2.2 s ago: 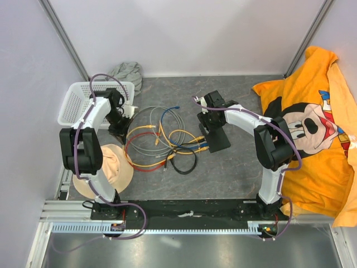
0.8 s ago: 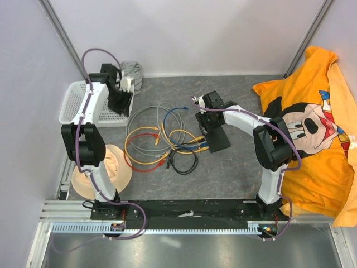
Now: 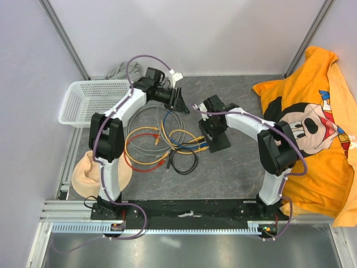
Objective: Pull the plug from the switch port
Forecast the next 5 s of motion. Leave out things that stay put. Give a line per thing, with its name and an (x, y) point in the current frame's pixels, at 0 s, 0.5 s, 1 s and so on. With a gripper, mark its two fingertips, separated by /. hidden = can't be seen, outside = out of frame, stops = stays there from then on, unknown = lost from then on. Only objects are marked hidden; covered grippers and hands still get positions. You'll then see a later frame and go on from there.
robot's left gripper: (186, 112)/(189, 112) (191, 125)/(195, 124) (197, 130)/(200, 130) (198, 134)/(202, 133) (200, 135)/(202, 135) (202, 137)/(203, 136) (202, 137)/(203, 137) (203, 137)/(203, 137) (203, 137)/(203, 137) (203, 137)/(203, 137) (200, 139)/(200, 139)
robot's right gripper: (210, 139)/(216, 135) (217, 141)/(217, 141) stops

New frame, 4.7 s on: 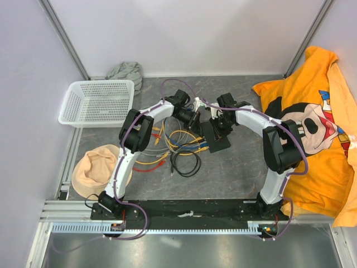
yellow ethernet cable: (173, 137) (171, 137) (164, 132) (169, 131) (170, 131) (170, 131) (170, 132) (166, 137) (156, 147) stops
robot's left gripper: (203, 137)/(203, 137) (199, 138)/(199, 138) (183, 106)/(183, 106) (159, 93)/(159, 93) (152, 117)/(155, 116) (148, 135)/(154, 132) (154, 139)/(158, 138) (156, 148)/(161, 148) (141, 156)/(148, 156) (155, 112)/(162, 114) (187, 122)/(191, 122)

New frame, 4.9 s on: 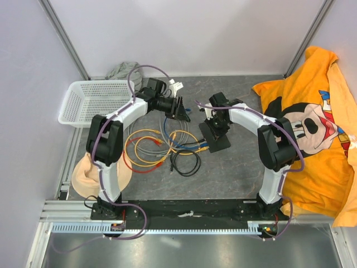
robot's left gripper: (186, 120)/(190, 121) (195, 130)/(199, 130) (197, 135)/(201, 135) (200, 138)/(204, 138) (203, 140)/(205, 140) (204, 140)/(206, 141) (203, 140)/(205, 140) (204, 140)/(204, 140) (203, 140)/(203, 140) (199, 141)/(199, 141) (187, 137)/(187, 138)

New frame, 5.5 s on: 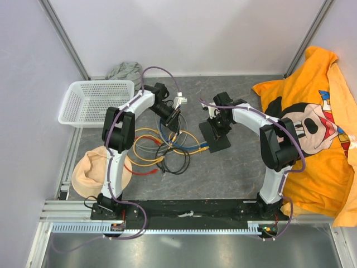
yellow ethernet cable: (153, 147) (154, 147) (154, 147) (154, 147) (154, 147) (146, 146) (135, 143) (135, 146) stops
black ethernet cable: (173, 157) (174, 160) (175, 161) (175, 161) (175, 161) (169, 161) (160, 159) stops
robot's left gripper: (178, 133)/(179, 134) (158, 127)/(164, 132) (153, 151)/(159, 154) (156, 154)/(161, 156) (158, 154)/(162, 155) (162, 156)/(162, 156) (143, 147)/(143, 147) (148, 106)/(155, 108) (189, 130)/(192, 130) (199, 138)/(202, 138) (202, 141)/(205, 141)
robot's right gripper: (215, 140)/(215, 140) (215, 140)/(215, 140) (215, 140)/(215, 140) (215, 140)/(215, 140) (215, 140)/(215, 140) (215, 140)/(215, 140) (215, 140)/(215, 140) (215, 140)/(215, 140) (216, 140)/(216, 140) (220, 144)/(220, 144) (222, 145)/(222, 145)

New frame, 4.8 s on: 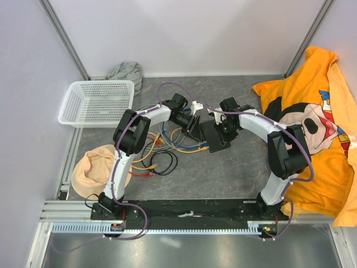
robot's left gripper: (200, 141)/(203, 141) (203, 141)/(206, 141) (207, 135)/(208, 135) (204, 138)/(206, 138) (203, 139)/(206, 140) (204, 140)/(207, 141) (206, 143)/(208, 144) (206, 144)/(207, 144) (206, 143)/(206, 143) stops
robot's right gripper: (222, 145)/(222, 145) (223, 145)/(223, 145) (223, 145)/(223, 145) (223, 145)/(223, 145) (223, 145)/(223, 145) (223, 145)/(223, 145) (223, 145)/(223, 145) (223, 145)/(223, 145) (223, 145)/(223, 145) (222, 145)/(222, 145) (214, 139)/(214, 139)

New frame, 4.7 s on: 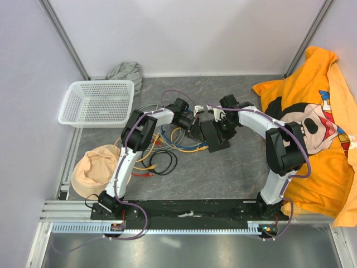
black network switch: (215, 135) (214, 136) (211, 137) (207, 138) stops
yellow ethernet cable: (187, 141) (187, 141) (182, 140) (178, 140) (177, 141) stops
grey ethernet cable: (160, 127) (160, 127) (157, 127) stops
blue ethernet cable: (176, 132) (176, 132) (172, 132) (169, 132) (168, 132) (168, 132) (168, 132) (170, 131) (173, 130) (173, 130) (164, 134)
robot's left gripper: (204, 142)/(204, 142) (204, 142)/(204, 142) (199, 143)/(199, 143) (194, 144)/(194, 144) (194, 146)/(194, 146) (195, 143)/(195, 143) (193, 143)/(193, 143) (185, 142)/(185, 142) (191, 117)/(191, 117) (187, 100)/(187, 100) (166, 131)/(166, 131)
robot's right gripper: (219, 143)/(219, 143) (210, 130)/(210, 130) (210, 132)/(210, 132) (206, 134)/(206, 134) (213, 144)/(213, 144) (215, 146)/(215, 146) (217, 143)/(217, 143) (226, 144)/(226, 144) (215, 139)/(215, 139) (201, 139)/(202, 137) (201, 141)/(203, 140)

